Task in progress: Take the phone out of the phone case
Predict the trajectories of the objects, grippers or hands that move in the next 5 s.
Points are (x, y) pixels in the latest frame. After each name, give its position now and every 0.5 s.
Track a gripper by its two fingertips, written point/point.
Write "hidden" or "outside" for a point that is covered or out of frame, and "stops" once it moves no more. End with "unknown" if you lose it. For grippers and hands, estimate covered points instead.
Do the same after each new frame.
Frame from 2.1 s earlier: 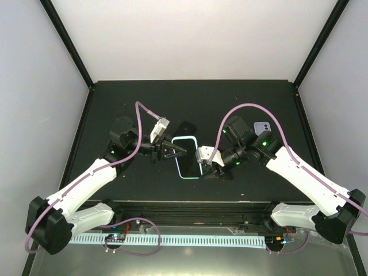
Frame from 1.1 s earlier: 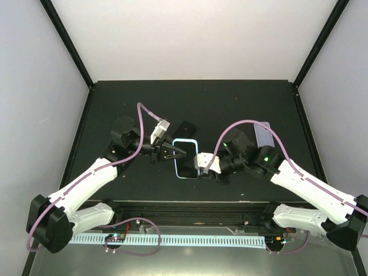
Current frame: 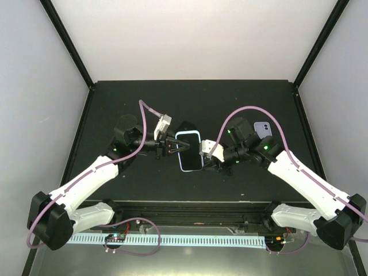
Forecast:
light blue phone case: (189, 151) (191, 150) (193, 147) (197, 133) (203, 136) (207, 147) (206, 147) stops
silver-edged phone: (189, 151) (191, 150) (193, 147) (197, 133) (202, 136) (207, 147) (205, 147) (203, 147) (201, 148) (199, 147) (196, 144)
robot's left gripper: (190, 147)/(190, 148) (191, 146)/(191, 148) (193, 142)/(193, 144) (191, 131)/(195, 135) (170, 130)/(182, 133) (186, 150)/(201, 156) (193, 153)/(207, 158) (195, 151)/(206, 156) (195, 150)/(207, 156) (196, 150)/(204, 156) (195, 150)/(200, 154)
robot's right gripper: (202, 167)/(202, 162) (201, 159)/(203, 152) (199, 154)/(202, 147) (201, 142)/(201, 142) (210, 137)/(211, 137) (210, 153)/(210, 153) (207, 153)/(207, 153) (206, 154)/(206, 154) (206, 153)/(206, 154) (204, 153)/(204, 154) (202, 152)/(203, 152)

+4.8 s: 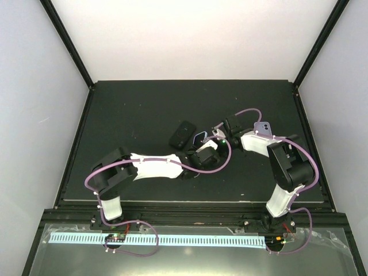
light blue phone case: (205, 147) (204, 142) (202, 136) (222, 118) (251, 113) (260, 123) (260, 124) (257, 124) (253, 126) (247, 136) (247, 139)
silver-edged phone: (198, 146) (194, 141) (189, 136) (183, 137) (192, 139) (205, 136) stops
robot's left gripper: (193, 148)/(202, 155) (196, 150)/(198, 152) (192, 146)/(193, 147) (170, 144)/(172, 144) (181, 151)/(183, 151) (206, 139)/(207, 140) (208, 140)/(209, 143) (207, 138)/(211, 146) (183, 128)/(199, 143) (160, 140)/(175, 152) (160, 140)/(175, 152)
robot's right gripper: (203, 153)/(204, 153) (201, 150)/(201, 150) (199, 145)/(199, 146) (217, 133)/(218, 133) (264, 117)/(265, 117) (264, 134)/(265, 134) (266, 133)/(266, 133) (264, 134)/(265, 134) (260, 132)/(261, 132) (253, 142)/(253, 142) (253, 140)/(257, 141)

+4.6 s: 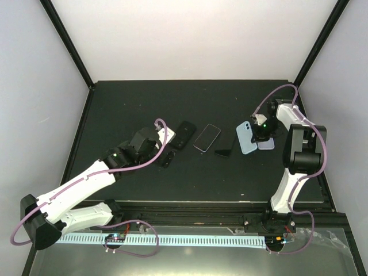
black phone case: (182, 135) (182, 135) (182, 135) (182, 135) (182, 136) (182, 137) (183, 151) (188, 179) (194, 185) stops
black phone: (182, 135) (182, 135) (182, 135) (182, 135) (182, 136) (182, 137) (183, 151) (188, 179) (194, 185) stops
robot's left gripper: (160, 140)/(175, 152) (160, 140)/(175, 151) (162, 142)/(181, 152) (173, 133)/(191, 139) (175, 129)/(191, 136) (174, 132)/(189, 140) (168, 147)/(182, 154) (181, 175)/(192, 185) (188, 182)/(198, 190) (194, 184)/(203, 190) (195, 186)/(204, 191)
robot's right gripper: (253, 142)/(253, 142) (254, 140)/(258, 140) (256, 127)/(262, 126) (239, 147)/(253, 138) (239, 146)/(253, 135) (239, 146)/(253, 135) (239, 146)/(253, 135) (239, 146)/(253, 135) (230, 150)/(237, 136) (223, 177)/(220, 166) (219, 185)/(214, 176)

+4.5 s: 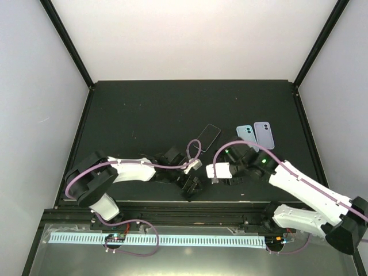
black phone case: (195, 186) (195, 185) (196, 185) (196, 185) (204, 187) (207, 155) (197, 162) (196, 165) (199, 161) (195, 140) (190, 157)
black phone: (195, 186) (195, 185) (196, 185) (196, 185) (204, 187) (207, 155) (197, 162) (196, 165) (199, 161) (195, 140) (190, 157)
robot's left gripper: (194, 184)/(203, 190) (195, 186)/(204, 191) (196, 186)/(204, 191) (195, 184)/(203, 189) (183, 163)/(194, 168) (173, 148)/(180, 156) (172, 155)/(179, 165) (187, 159)/(189, 164) (195, 159)/(195, 160) (190, 132)/(190, 133) (186, 150)/(186, 152)
robot's right gripper: (223, 178)/(220, 166) (218, 185)/(214, 176) (212, 185)/(209, 179) (210, 184)/(209, 182) (214, 184)/(214, 182) (221, 160)/(221, 158) (207, 169)/(207, 167) (206, 170)/(206, 168) (210, 170)/(210, 169) (210, 175)/(210, 153) (208, 174)/(205, 158)

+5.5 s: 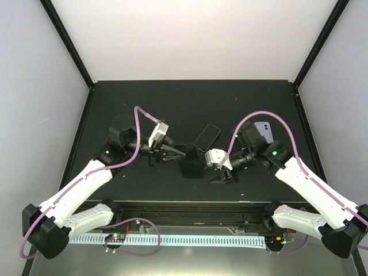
black phone case: (189, 161) (190, 163) (190, 162) (191, 162) (192, 163) (192, 160) (193, 155) (193, 149) (193, 145) stops
black phone: (189, 161) (190, 163) (190, 162) (191, 162) (192, 163) (192, 160) (193, 155) (193, 149) (193, 145) stops
robot's left gripper: (185, 153)/(184, 155) (185, 154)/(184, 156) (186, 153)/(185, 155) (187, 154)/(186, 156) (188, 156)/(187, 158) (188, 154)/(188, 155) (189, 149)/(188, 151) (191, 143)/(191, 145) (188, 137)/(188, 139) (172, 123)/(180, 126) (174, 148)/(185, 155)
robot's right gripper: (206, 182)/(203, 169) (203, 182)/(200, 170) (203, 180)/(201, 175) (204, 180)/(203, 176) (205, 177)/(204, 174) (205, 170)/(205, 167) (205, 156)/(206, 149) (204, 150)/(206, 141) (201, 146)/(201, 145) (198, 153)/(198, 152) (201, 151)/(201, 151)

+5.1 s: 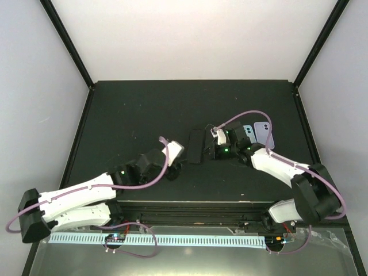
black phone case: (196, 147) (194, 150) (193, 152) (193, 151) (195, 149) (204, 138) (212, 128) (220, 120) (228, 112) (227, 114) (226, 117)
black phone: (196, 147) (194, 150) (192, 152) (191, 152) (191, 151) (193, 151) (190, 147) (187, 144) stops
robot's left gripper: (176, 153)/(186, 161) (184, 163)/(192, 174) (189, 159)/(194, 168) (189, 159)/(191, 163) (188, 155)/(188, 156) (188, 157)/(189, 158) (170, 152)/(172, 153) (180, 143)/(180, 144) (183, 145)/(184, 146) (180, 146)/(183, 152) (179, 146)/(187, 158)
robot's right gripper: (201, 153)/(201, 153) (198, 159)/(199, 159) (197, 159)/(197, 159) (196, 158)/(196, 158) (198, 156)/(198, 156) (207, 145)/(207, 145) (214, 135)/(215, 135) (225, 124)/(225, 124) (231, 121)/(231, 121) (230, 123)/(230, 123) (229, 125)/(230, 125)

